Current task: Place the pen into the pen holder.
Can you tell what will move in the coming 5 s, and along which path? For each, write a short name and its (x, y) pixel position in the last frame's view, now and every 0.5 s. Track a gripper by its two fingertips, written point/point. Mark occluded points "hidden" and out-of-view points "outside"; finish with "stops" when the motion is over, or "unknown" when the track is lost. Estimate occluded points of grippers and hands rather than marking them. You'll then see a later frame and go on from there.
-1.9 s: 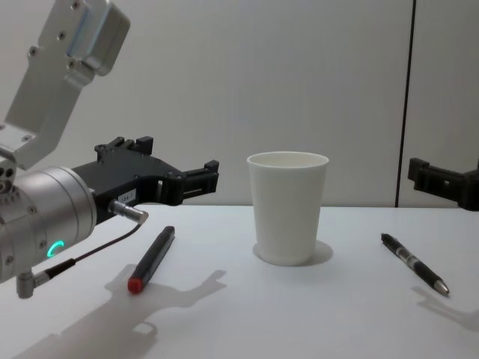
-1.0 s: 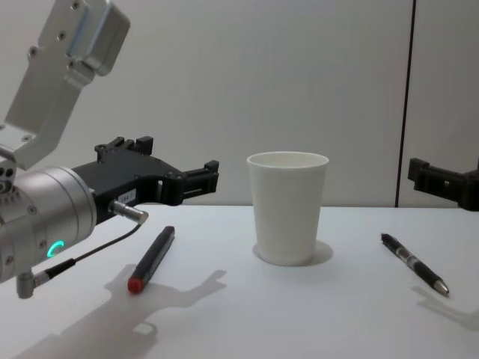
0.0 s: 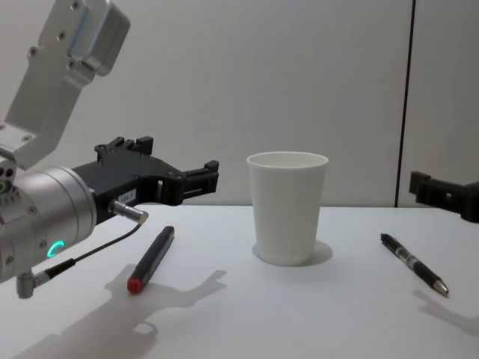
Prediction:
right gripper: (416, 184)/(478, 177) (421, 196)/(478, 193) (411, 202)/(478, 200) (400, 209)/(478, 207) (390, 217)/(469, 216) (382, 227)/(460, 228) (374, 242)/(451, 242) (373, 253)/(450, 253) (377, 255)/(447, 257) (379, 257)/(443, 258) (381, 257)/(439, 258)

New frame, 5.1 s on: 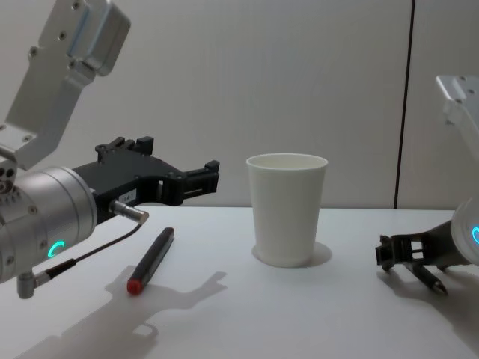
black and silver ballpoint pen: (415, 264) (415, 264) (415, 264) (415, 264) (415, 264) (415, 264) (412, 254) (408, 230) (402, 170) (395, 104) (375, 72)
right gripper: (382, 257)/(438, 258) (383, 256)/(433, 257) (387, 255)/(428, 257) (390, 255)/(423, 256) (394, 254)/(417, 255) (397, 253)/(412, 253) (397, 243)/(408, 243) (394, 219)/(405, 218) (392, 164)/(403, 162) (387, 101)/(397, 99) (367, 71)/(378, 69)

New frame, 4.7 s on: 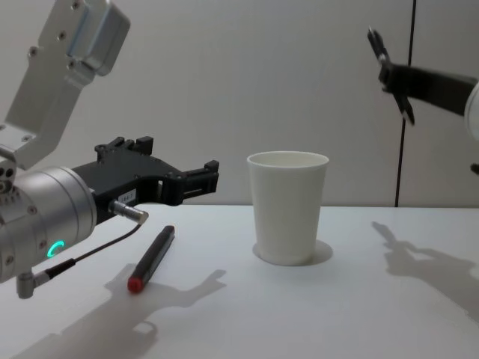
black and silver ballpoint pen: (391, 76) (363, 69) (335, 62) (309, 61) (292, 80) (281, 96) (280, 127) (283, 183) (284, 188) stops
right gripper: (384, 75)/(394, 73) (356, 69)/(367, 66) (329, 63)/(340, 59) (303, 62)/(315, 58) (287, 82)/(298, 77) (276, 97)/(288, 93) (273, 103)/(288, 100) (261, 103)/(301, 104) (266, 90)/(321, 95) (293, 72)/(353, 85) (329, 58)/(389, 79)

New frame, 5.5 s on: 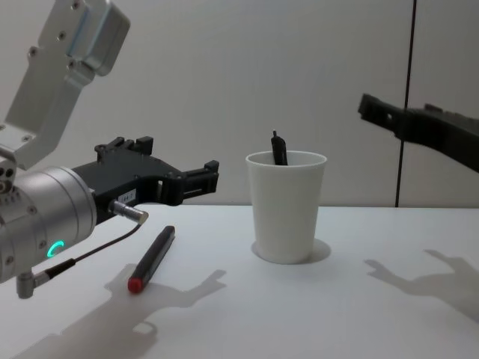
left gripper: (146, 147)/(212, 174) (146, 147)/(212, 174) (146, 147)/(212, 174) (146, 151)/(212, 176) (140, 166)/(207, 185) (131, 187)/(197, 203) (125, 210)/(190, 224) (121, 233)/(187, 245) (121, 245)/(186, 257) (120, 257)/(185, 268) (123, 261)/(180, 272)
right gripper: (365, 107)/(430, 114) (395, 146)/(460, 143) (414, 170)/(478, 161) stops

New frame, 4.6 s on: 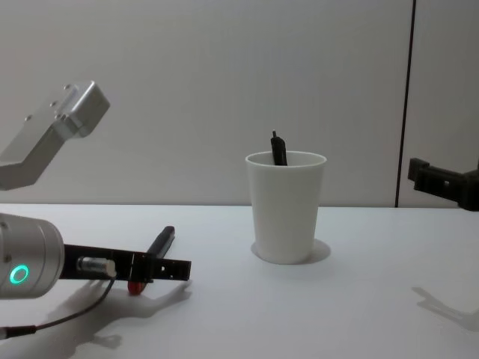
black marker with red ends: (152, 259) (153, 261) (154, 262) (154, 262) (154, 262) (154, 262) (155, 261) (159, 261) (161, 254) (159, 243) (154, 212)
left gripper: (120, 260)/(185, 271) (123, 262)/(179, 273) (127, 264)/(175, 274) (131, 265)/(172, 274) (136, 266)/(169, 274) (140, 267)/(166, 274) (142, 267)/(162, 274) (144, 267)/(157, 273) (144, 260)/(154, 266) (142, 250)/(152, 254) (137, 222)/(147, 227)

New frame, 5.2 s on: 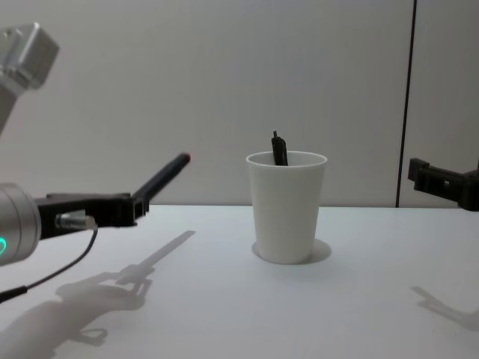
black marker with red ends: (150, 188) (150, 120) (180, 43) (225, 20) (277, 9) (342, 50) (365, 85) (367, 92) stops
left gripper: (134, 201)/(144, 206) (134, 135)/(144, 140) (157, 67)/(170, 73) (202, 43)/(216, 48) (252, 33)/(265, 38) (310, 76)/(322, 82) (328, 111)/(339, 117) (328, 116)/(339, 122) stops
right gripper: (415, 171)/(478, 162) (415, 171)/(478, 162) (415, 171)/(478, 162) (415, 171)/(478, 162) (415, 171)/(478, 162) (415, 171)/(478, 162) (415, 171)/(478, 162) (415, 171)/(478, 162) (412, 155)/(475, 148) (425, 118)/(473, 132) (438, 79)/(470, 122)

